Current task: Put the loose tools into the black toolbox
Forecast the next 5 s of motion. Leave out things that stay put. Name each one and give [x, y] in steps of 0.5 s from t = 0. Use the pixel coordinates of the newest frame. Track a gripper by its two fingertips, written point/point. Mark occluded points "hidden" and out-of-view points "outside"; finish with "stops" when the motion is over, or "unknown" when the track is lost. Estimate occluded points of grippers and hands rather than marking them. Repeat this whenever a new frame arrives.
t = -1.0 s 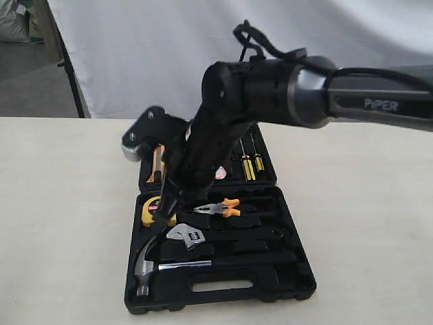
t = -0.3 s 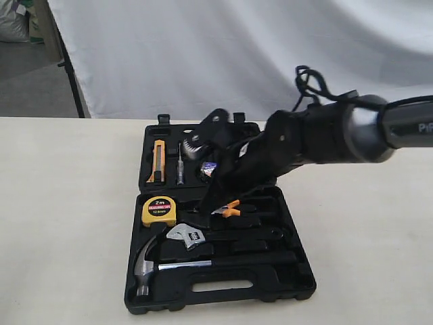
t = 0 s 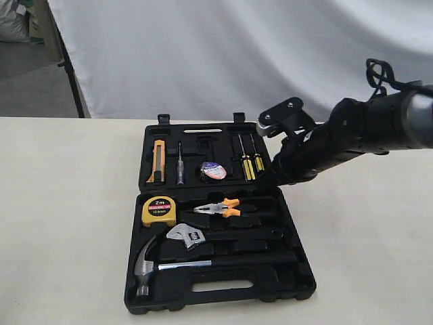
black toolbox: [216, 218] [216, 218] [214, 218] [187, 219] stops
robot's right gripper: [278, 175]/[278, 175] [299, 200]/[299, 200] [291, 218]/[291, 218] [289, 198]/[289, 198] [303, 158]/[303, 158] [324, 273]/[324, 273] [384, 247]/[384, 247] [389, 249]/[389, 249] outside outside outside

